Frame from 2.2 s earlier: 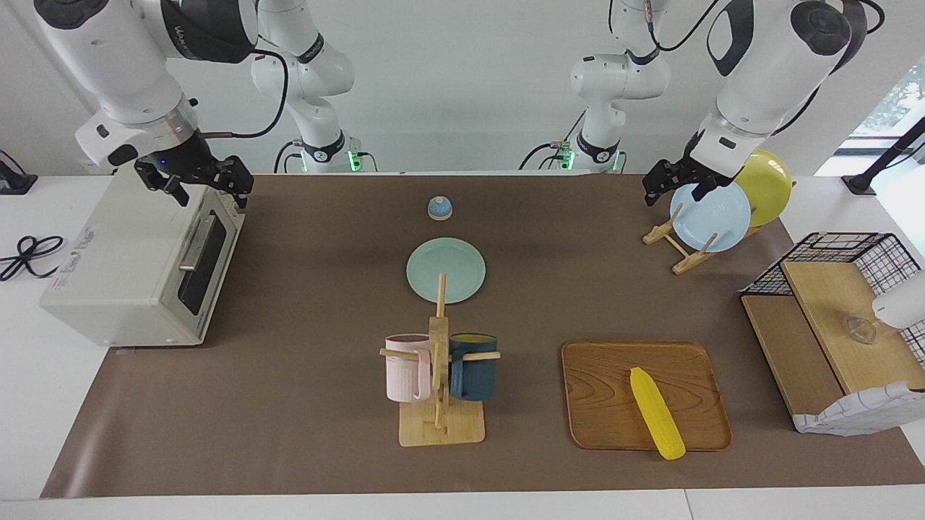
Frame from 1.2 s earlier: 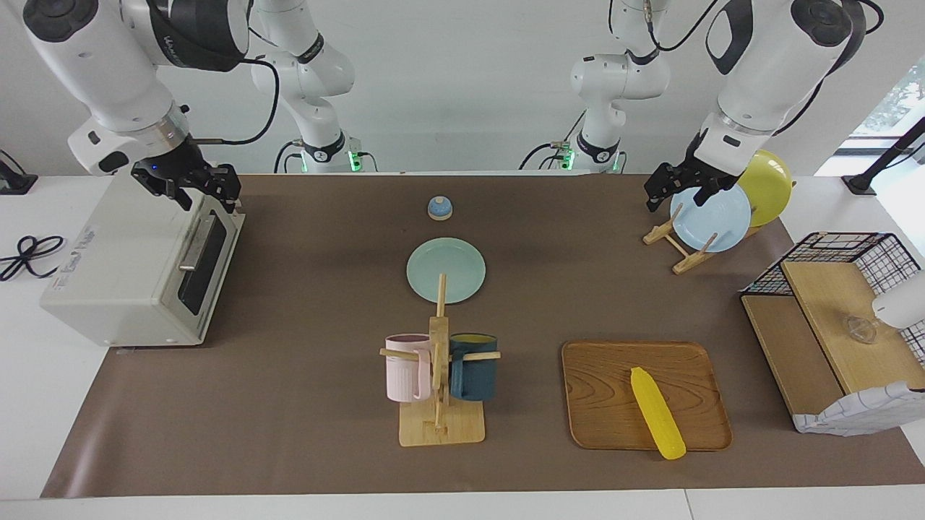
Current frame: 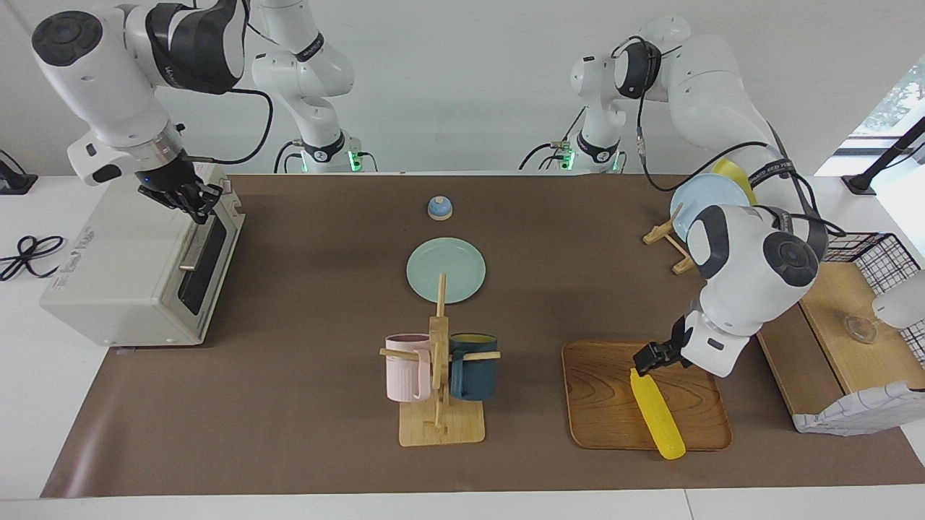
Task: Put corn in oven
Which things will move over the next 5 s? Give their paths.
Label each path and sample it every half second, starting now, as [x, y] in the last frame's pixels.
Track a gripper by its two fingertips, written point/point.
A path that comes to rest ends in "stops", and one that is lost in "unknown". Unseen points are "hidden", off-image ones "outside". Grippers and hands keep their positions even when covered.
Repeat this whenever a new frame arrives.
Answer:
yellow corn cob: [658, 413] [658, 413] [658, 413] [663, 411] [672, 390] [632, 329] [530, 264] [459, 255] [445, 261] stops
oven door with glass window: [207, 264] [207, 264] [207, 264] [207, 264] [207, 264] [208, 265] [214, 269] [232, 278] [242, 283] stops
robot's left gripper: [646, 372]/[687, 363] [651, 408]/[691, 399] [644, 422]/[683, 413] [652, 423]/[674, 419] [665, 408]/[688, 403] [650, 334]/[673, 329] [509, 273]/[532, 269] [432, 256]/[454, 254] [431, 269]/[451, 268] [426, 268]/[461, 266] [476, 260]/[514, 253]
robot's right gripper: [200, 219]/[201, 219] [198, 220]/[198, 220] [193, 231]/[193, 231] [194, 238]/[194, 238] [192, 239]/[193, 239] [197, 239]/[197, 239] [225, 245]/[225, 245] [270, 269]/[270, 269] [282, 279]/[283, 279] [286, 281]/[286, 281] [290, 285]/[290, 285]

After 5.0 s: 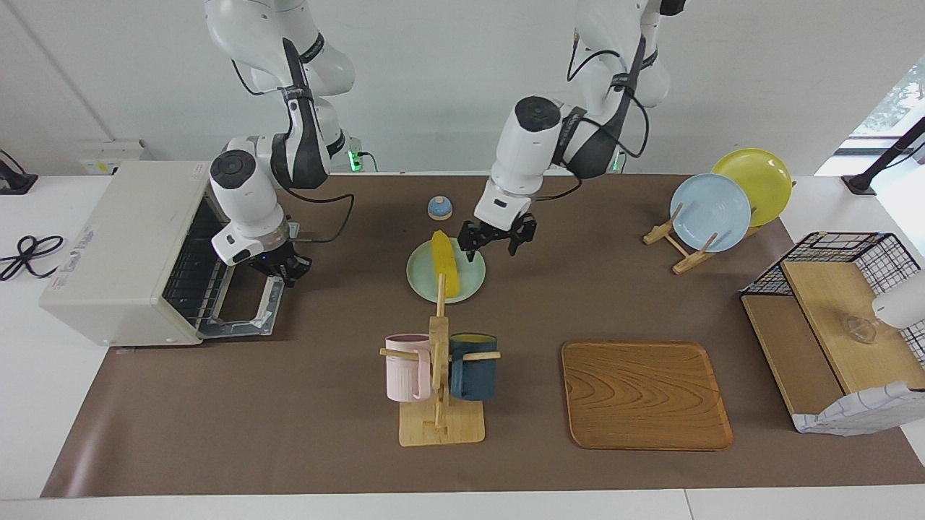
yellow corn cob: [445, 263] [445, 263] [445, 263] [445, 263] [445, 263] [445, 263] [445, 263] [445, 263] [442, 262] [412, 265] [324, 267]
light green plate: [445, 270] [445, 270] [445, 270] [445, 270] [445, 270] [445, 270] [445, 270] [445, 270] [443, 268] [419, 267] [333, 269]
robot's left gripper: [480, 260]/[518, 253] [599, 238]/[640, 233] [625, 207]/[667, 202] [638, 203]/[680, 197] [643, 205]/[687, 198] [646, 197]/[693, 192] [641, 195]/[688, 191] [648, 197]/[694, 193] stops
robot's right gripper: [290, 285]/[290, 285] [294, 288]/[295, 288] [305, 286]/[310, 286] [348, 280]/[383, 279] [385, 258]/[428, 257] [468, 257]/[508, 261] [473, 265]/[510, 269] [477, 268]/[490, 270] [476, 270]/[484, 271] [458, 268]/[459, 268] [378, 265]/[379, 265]

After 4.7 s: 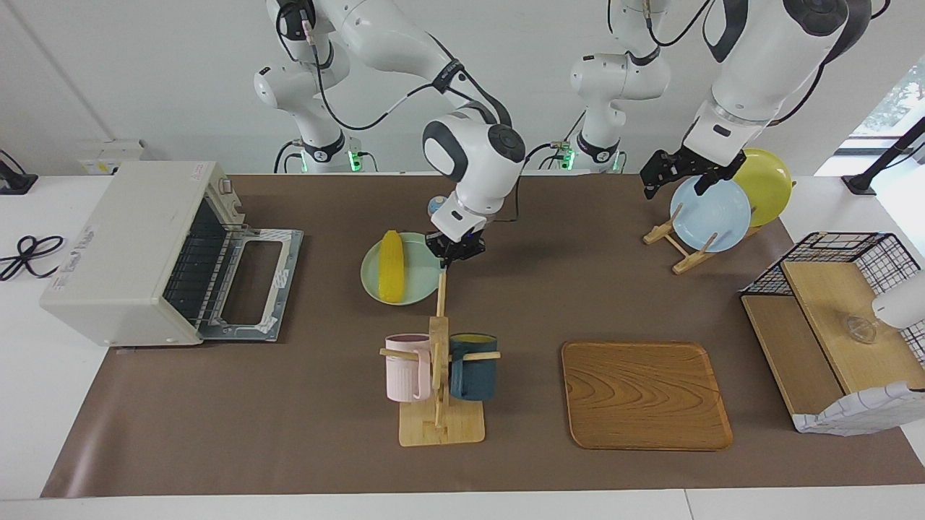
yellow corn cob: [392, 267] [286, 267] [221, 270] [193, 271] [189, 270] [194, 269] [206, 264] stops
light green plate: [402, 269] [295, 269] [232, 271] [205, 271] stops
robot's right gripper: [442, 266]/[443, 266] [335, 264]/[336, 264] [271, 265]/[272, 266] [248, 265]/[250, 265] [244, 267]/[245, 267] [238, 266]/[252, 266] [247, 260]/[290, 258] [301, 281]/[312, 280] [316, 291]/[317, 291] [310, 292]/[310, 292] [294, 291]/[295, 291]

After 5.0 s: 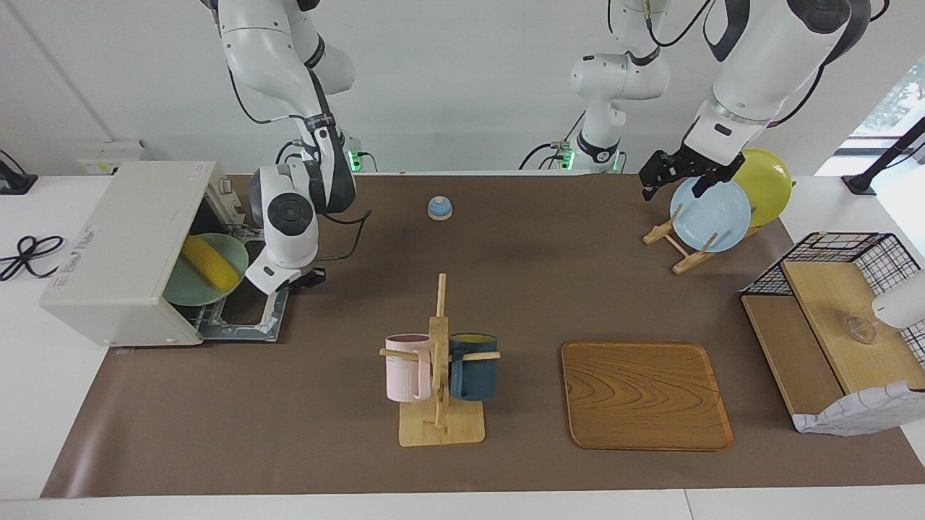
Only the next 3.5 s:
yellow corn cob: [210, 263] [200, 260] [183, 261] [173, 263] stops
light green plate: [204, 269] [195, 267] [178, 267] [169, 267] stops
oven door with glass window: [252, 285] [242, 280] [220, 271] [207, 265] stops
robot's right gripper: [294, 291]/[294, 291] [288, 282]/[288, 282] [241, 253]/[241, 252] [197, 236]/[197, 236] [206, 211]/[207, 211] [196, 196]/[235, 193] [190, 197]/[243, 192] [194, 193]/[247, 188]

